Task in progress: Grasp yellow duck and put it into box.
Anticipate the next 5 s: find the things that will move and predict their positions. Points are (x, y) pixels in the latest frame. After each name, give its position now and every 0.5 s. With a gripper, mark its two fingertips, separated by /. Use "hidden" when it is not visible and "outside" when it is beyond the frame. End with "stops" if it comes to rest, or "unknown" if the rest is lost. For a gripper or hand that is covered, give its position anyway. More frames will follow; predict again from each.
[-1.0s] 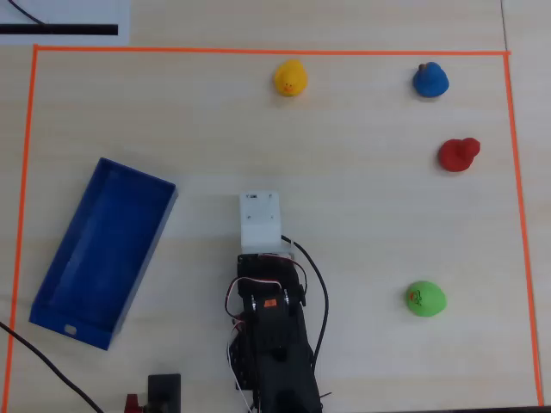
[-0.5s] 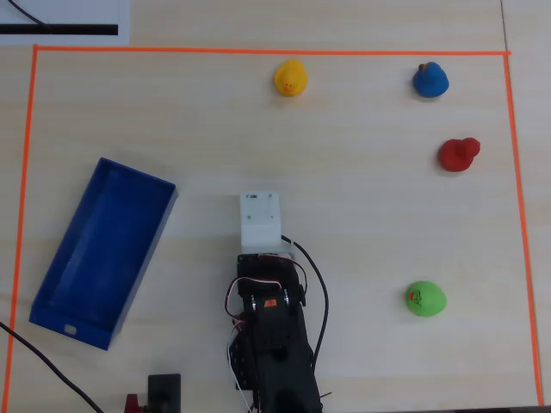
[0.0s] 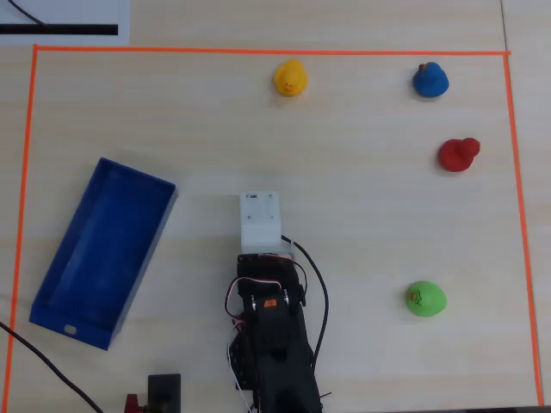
gripper: (261, 256)/(261, 256) (261, 256)/(261, 256) (261, 256)/(261, 256) (261, 256)/(261, 256) (258, 247)/(258, 247) (248, 161)/(248, 161) (265, 108)/(265, 108) (296, 96)/(280, 92) (291, 75)/(268, 70) (315, 68)/(284, 57) (309, 76)/(279, 66)

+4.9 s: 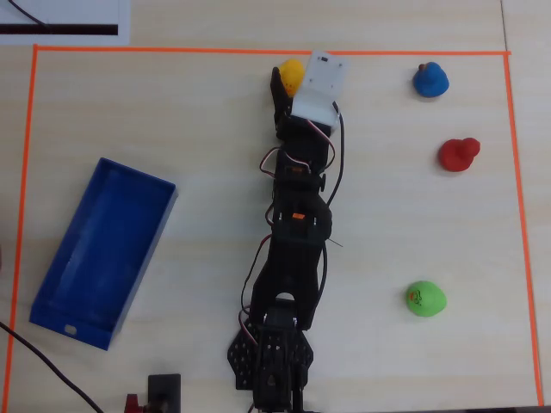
yellow rubber duck: (292, 77) (299, 77) (325, 86) (245, 138) (166, 191) (105, 233) (120, 235) stops
gripper: (313, 74)/(282, 63) (311, 80)/(301, 77) (330, 90)/(324, 87) (275, 174)/(268, 172) (146, 235)/(138, 238) (108, 235)/(100, 238) (129, 222)/(108, 230) (148, 174)/(139, 177) (254, 211)/(254, 211) (259, 254)/(259, 254) (260, 256)/(260, 256)

